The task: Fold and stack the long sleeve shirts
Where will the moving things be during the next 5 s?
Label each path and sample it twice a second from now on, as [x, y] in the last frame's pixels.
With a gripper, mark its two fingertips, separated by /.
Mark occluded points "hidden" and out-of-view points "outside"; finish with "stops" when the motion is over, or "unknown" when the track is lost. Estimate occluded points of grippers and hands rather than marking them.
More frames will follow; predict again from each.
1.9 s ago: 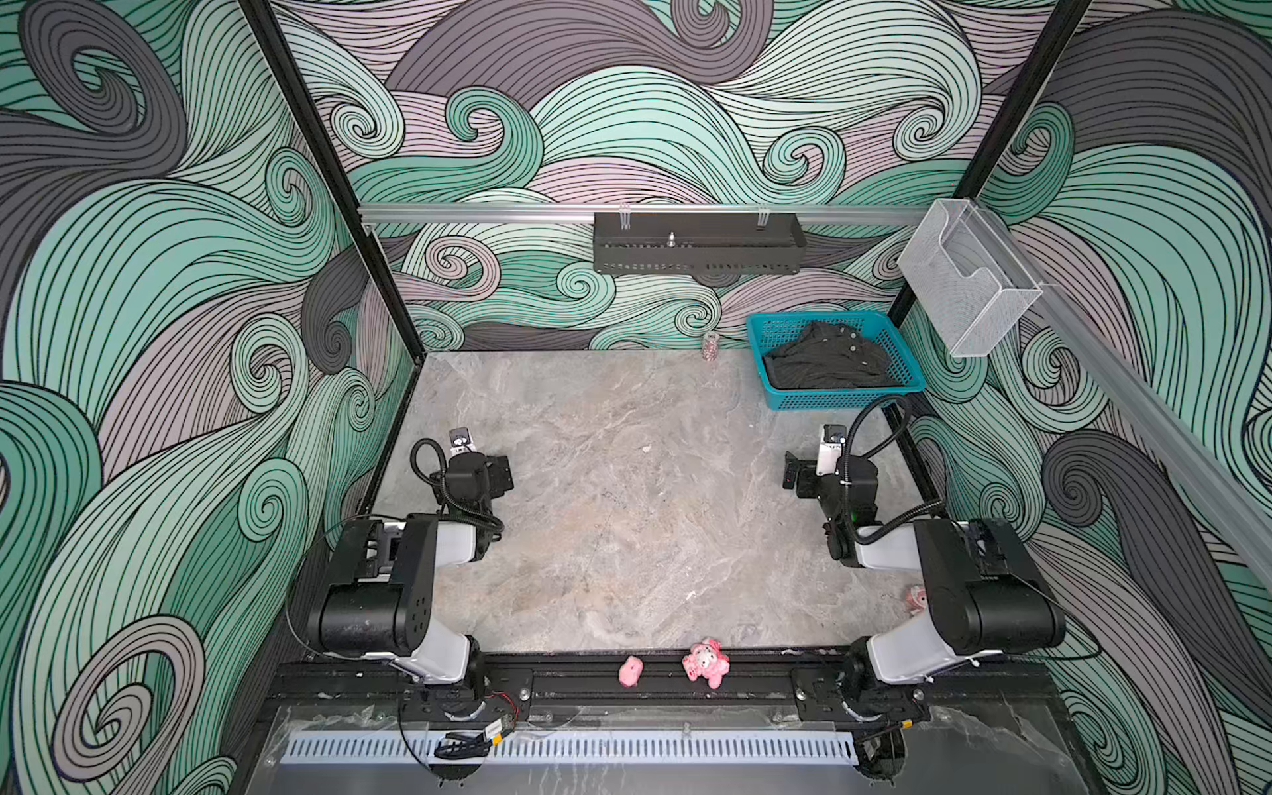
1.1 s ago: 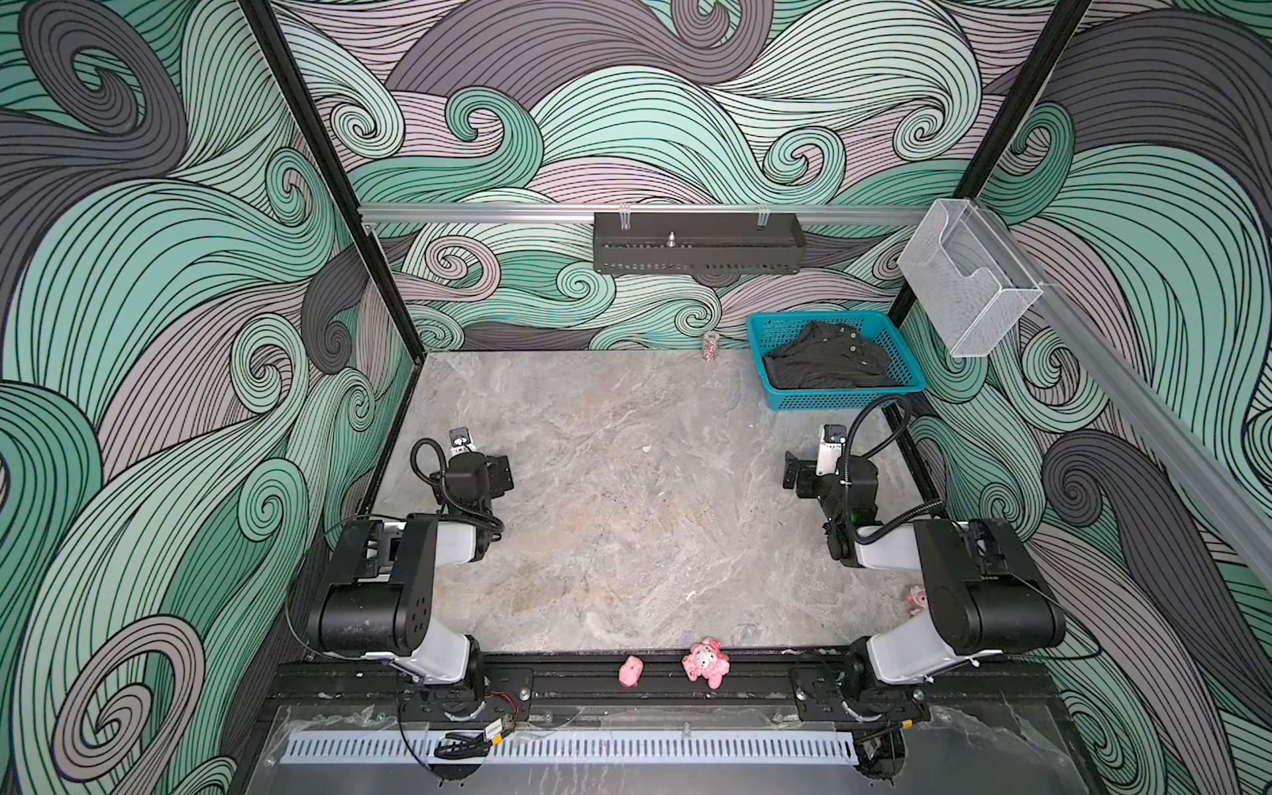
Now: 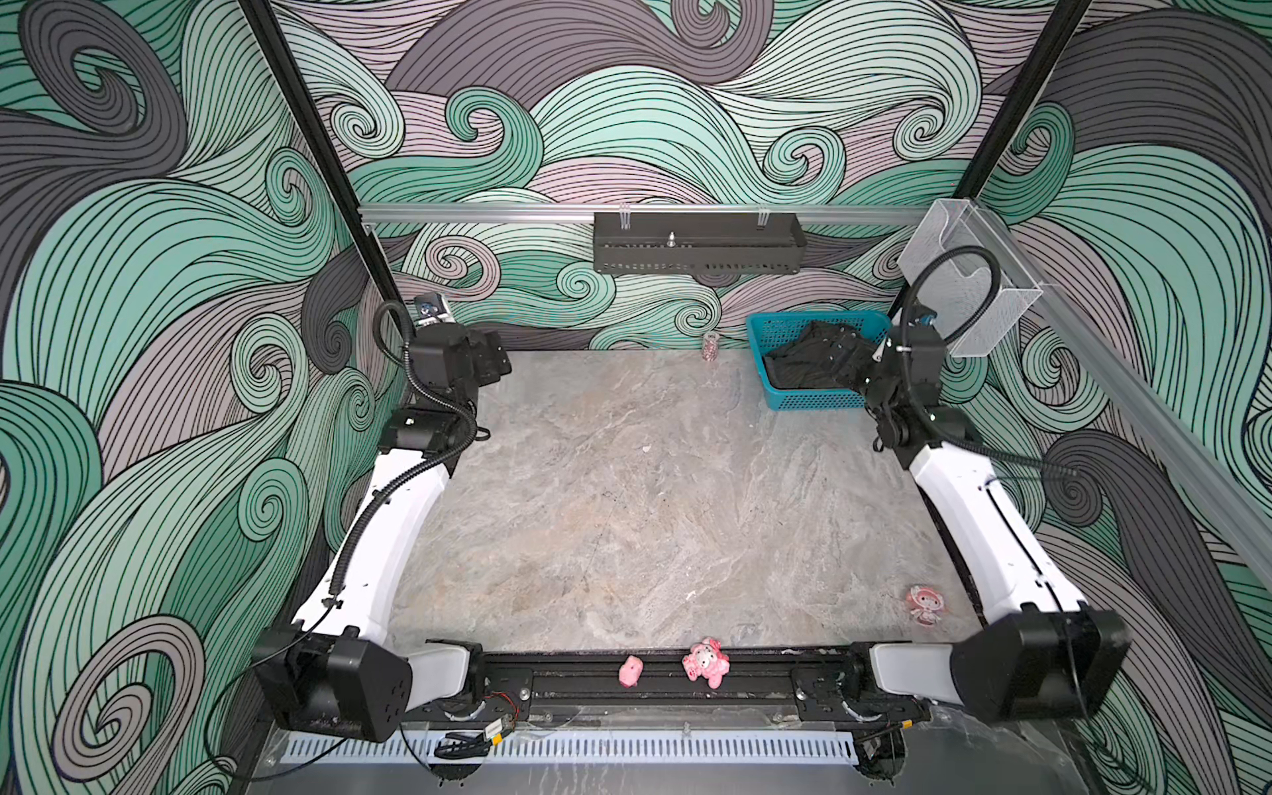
dark pinstriped long sleeve shirt: [831, 358] [831, 358] [831, 358] [831, 358] [826, 351] [820, 313] [765, 323] [670, 399] [642, 467] [646, 479] [648, 479]
robot's left gripper: [438, 352]/[491, 336] [491, 412]/[540, 401] [508, 406]/[555, 395] [512, 406]/[559, 395] [513, 407]/[561, 396] [505, 401]/[554, 390] [486, 406]/[539, 394] [467, 417]/[523, 405] [475, 455]/[529, 444] [535, 483]/[581, 472] [583, 485]/[623, 472]
robot's right gripper: [834, 342]/[881, 367] [808, 349]/[846, 375] [819, 347]/[855, 373] [822, 354]/[834, 364] [832, 335]/[833, 336] [854, 244]/[855, 244] [796, 206]/[797, 207] [664, 273]/[665, 273] [701, 433]/[732, 438] [688, 463]/[729, 463] [693, 480]/[694, 480]

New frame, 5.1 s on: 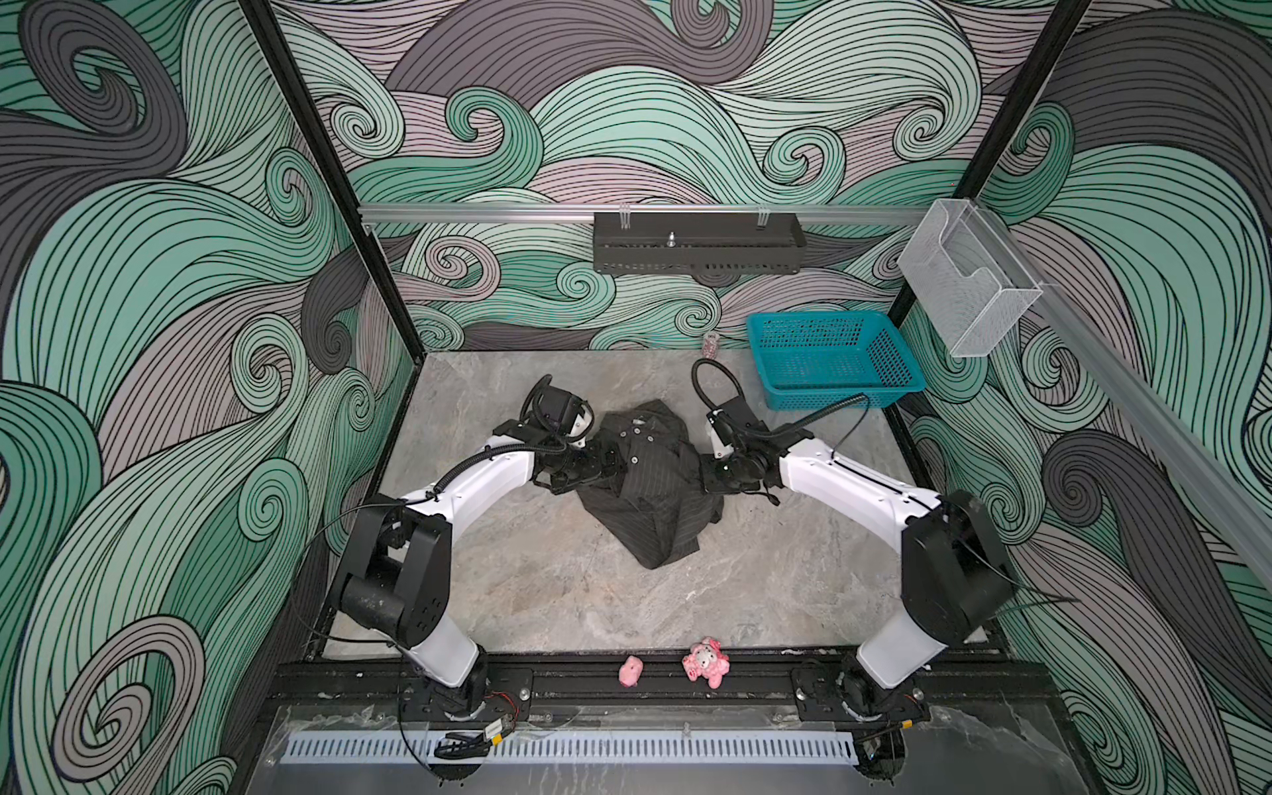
dark pinstriped long sleeve shirt: [648, 479] [664, 487] [666, 491] [664, 482] [659, 463] [651, 441] [610, 369] [528, 363] [570, 458] [589, 502] [587, 510]
robot's left gripper: [587, 482]/[626, 469] [590, 469]/[631, 457] [517, 448]/[564, 430] [494, 466]/[541, 447] [556, 487]/[594, 472] [593, 474]/[624, 464] [517, 343]/[518, 343] [402, 272]/[403, 272] [535, 446]/[536, 446] [577, 541]/[579, 541] [545, 520]/[592, 512]
robot's right gripper: [708, 482]/[709, 482] [748, 501]/[776, 502] [641, 434]/[680, 432] [635, 435]/[637, 435] [642, 360]/[644, 360] [631, 339]/[632, 339] [655, 292]/[657, 291] [595, 257]/[597, 256] [666, 419]/[668, 418] [714, 469]/[715, 469] [741, 482]/[776, 485]

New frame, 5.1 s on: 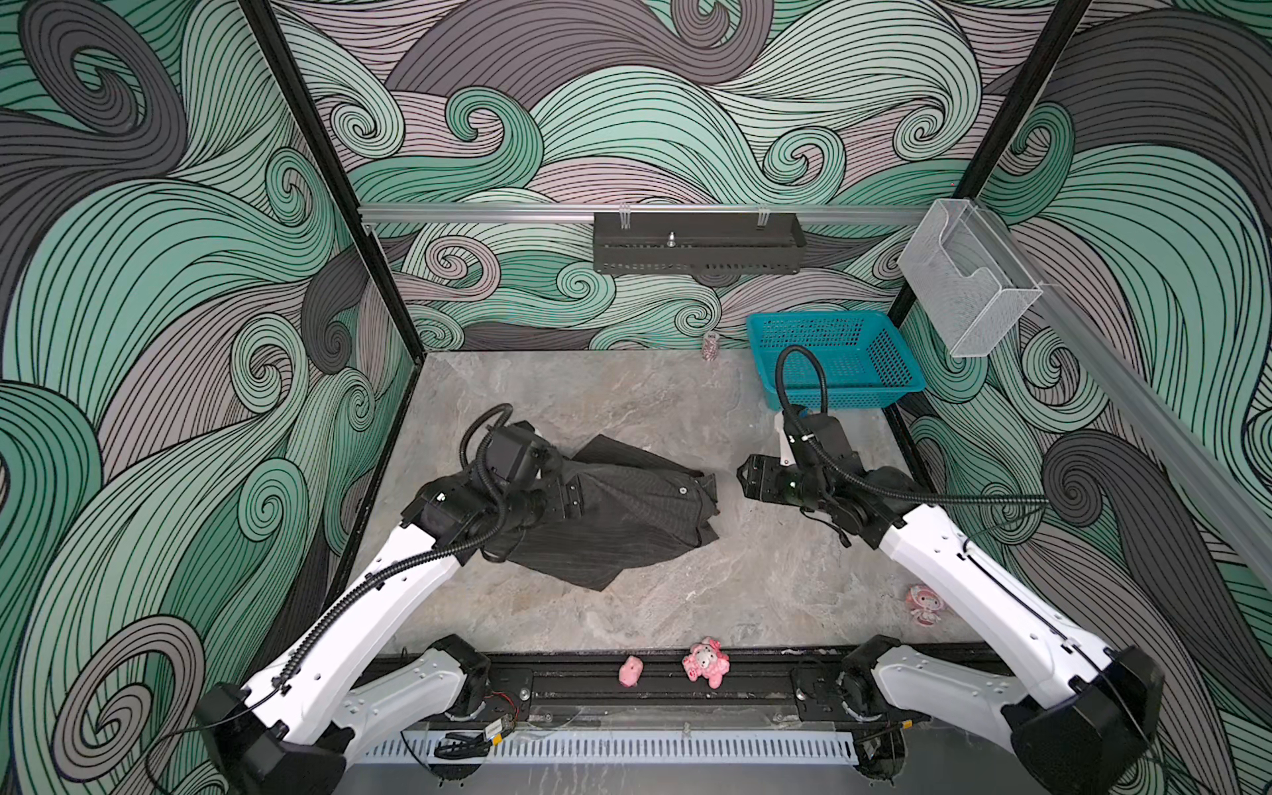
dark pinstriped long sleeve shirt: [586, 511] [586, 511] [587, 519] [586, 527] [586, 527] [586, 525] [583, 518] [581, 492] [578, 461] stops
robot's left gripper: [537, 504]/[584, 493] [572, 535]/[606, 533] [575, 552]/[621, 565] [489, 502]/[540, 484] [477, 509]/[499, 477] [482, 480]/[486, 474] [479, 459]/[479, 458] [440, 393]/[440, 393] [430, 423]/[431, 422] [448, 433]/[448, 433] [447, 429]/[447, 428]
robot's right gripper: [739, 473]/[774, 478] [702, 464]/[735, 473] [697, 467]/[734, 477] [665, 480]/[704, 485] [660, 490]/[701, 493] [663, 490]/[703, 492] [658, 491]/[697, 490] [685, 451]/[686, 451] [720, 438]/[745, 440] [612, 513]/[642, 502] [562, 546]/[586, 517]

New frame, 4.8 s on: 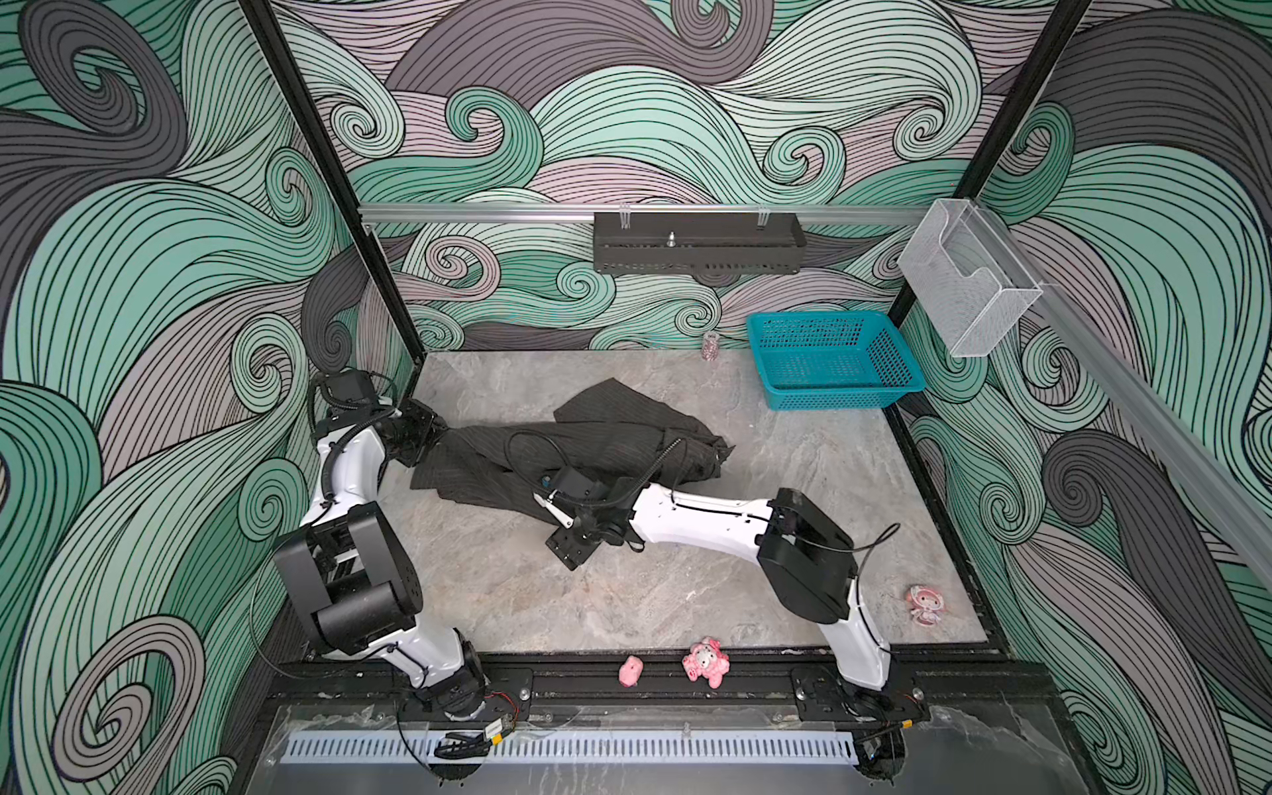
dark pinstriped long sleeve shirt: [578, 461] [578, 461] [575, 458] [576, 443] [578, 428] [609, 337] [632, 396] [626, 463] [626, 485] [626, 485] [625, 498]
robot's left gripper: [446, 428]/[447, 428] [446, 426]/[447, 425] [445, 421]/[445, 420] [441, 408]/[441, 407] [455, 391]/[456, 390] [448, 253]/[448, 253] [463, 385]/[463, 384] [483, 534]/[484, 533] [457, 522]/[476, 497] [497, 474]/[507, 460] [492, 490]/[502, 475]
robot's right gripper: [558, 551]/[584, 522] [576, 526]/[597, 503] [596, 514]/[596, 513] [680, 405]/[681, 404] [744, 396]/[745, 396] [777, 214]/[778, 213] [772, 385]/[773, 384] [786, 511]/[787, 511] [784, 516]/[812, 518] [731, 453]/[754, 458] [734, 477]/[754, 484]

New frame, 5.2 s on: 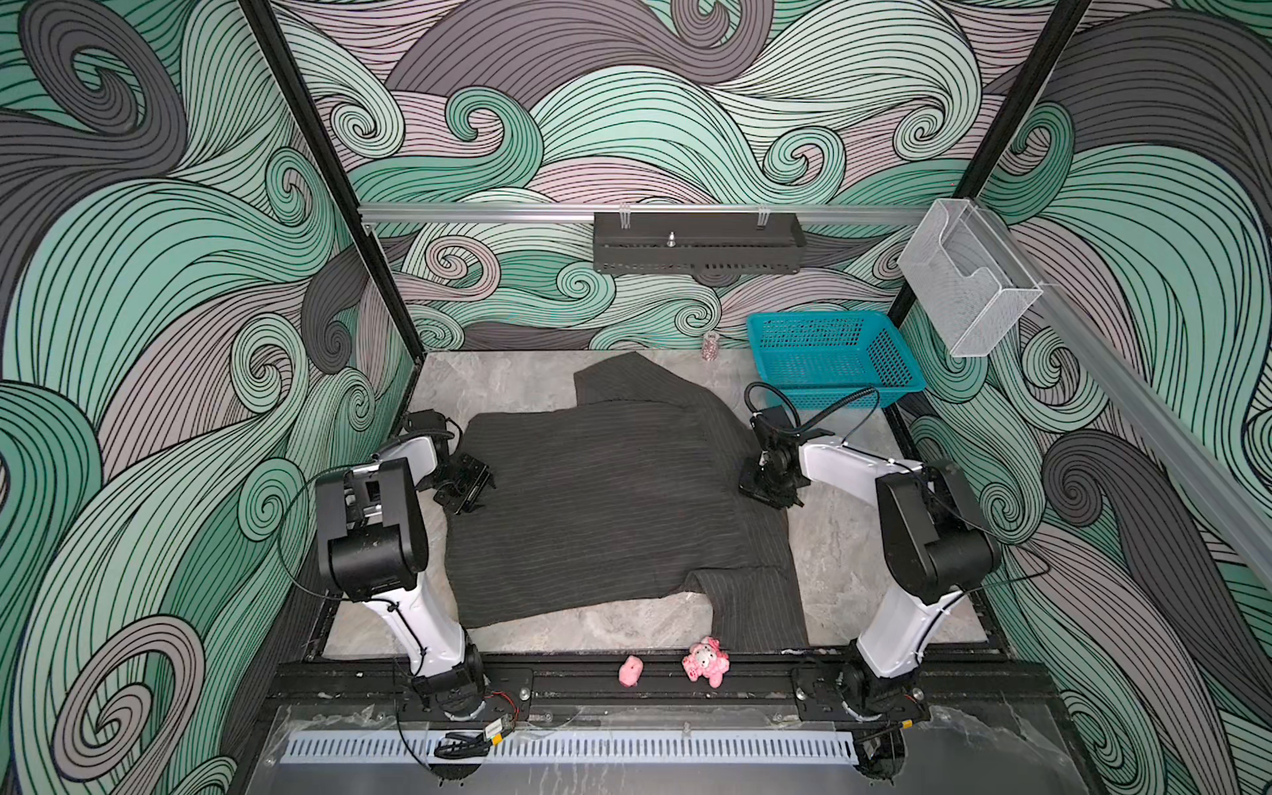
dark pinstriped long sleeve shirt: [624, 505] [624, 513] [624, 513] [625, 512] [626, 509] [628, 507] [624, 483] [620, 459] stops
robot's left gripper: [482, 504]/[492, 488] [490, 442]/[504, 425] [492, 455]/[505, 439] [480, 451]/[492, 436] [481, 454]/[498, 433] [502, 500]/[519, 478] [500, 440]/[515, 420] [477, 428]/[497, 402] [484, 484]/[506, 458] [483, 481]/[504, 456] [477, 476]/[499, 450]
robot's right gripper: [743, 495]/[761, 502] [717, 424]/[737, 432] [707, 429]/[722, 435] [725, 437]/[743, 444] [716, 470]/[738, 475] [721, 491]/[744, 496] [705, 450]/[726, 455] [736, 435]/[763, 443] [778, 523]/[797, 530] [756, 523]/[776, 530] [755, 527]/[772, 532]

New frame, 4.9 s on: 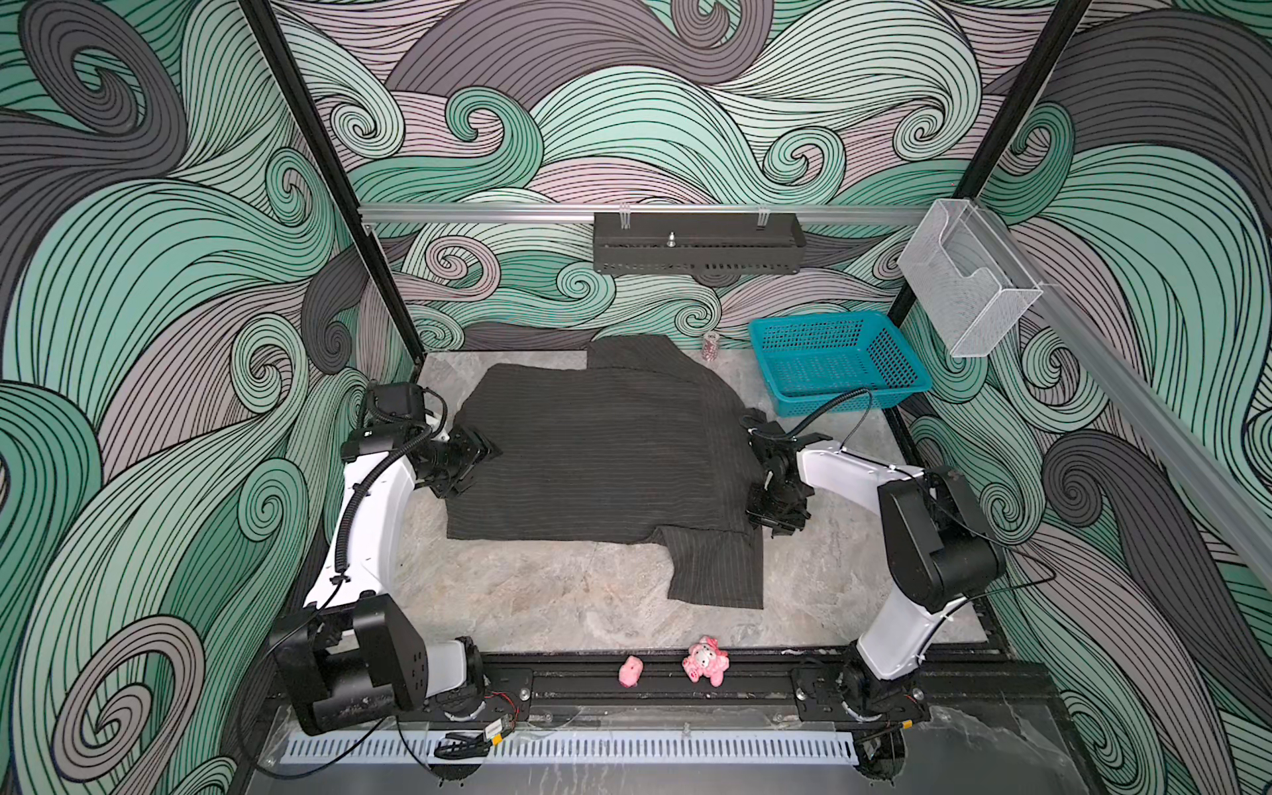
robot's left gripper: [478, 476]/[500, 450] [476, 476]/[498, 450] [475, 473]/[497, 448] [475, 475]/[497, 450] [472, 476]/[493, 450] [469, 479]/[490, 453] [474, 514]/[492, 485] [472, 555]/[486, 520] [475, 560]/[485, 529] [470, 550]/[480, 517] [471, 548]/[481, 515]
robot's right gripper: [755, 527]/[772, 533] [761, 528]/[762, 528] [786, 507]/[787, 507] [792, 521]/[793, 521] [691, 525]/[692, 524] [649, 562]/[677, 554] [738, 539]/[769, 547] [724, 564]/[755, 578] [721, 577]/[753, 588] [647, 527]/[672, 514] [630, 534]/[648, 518]

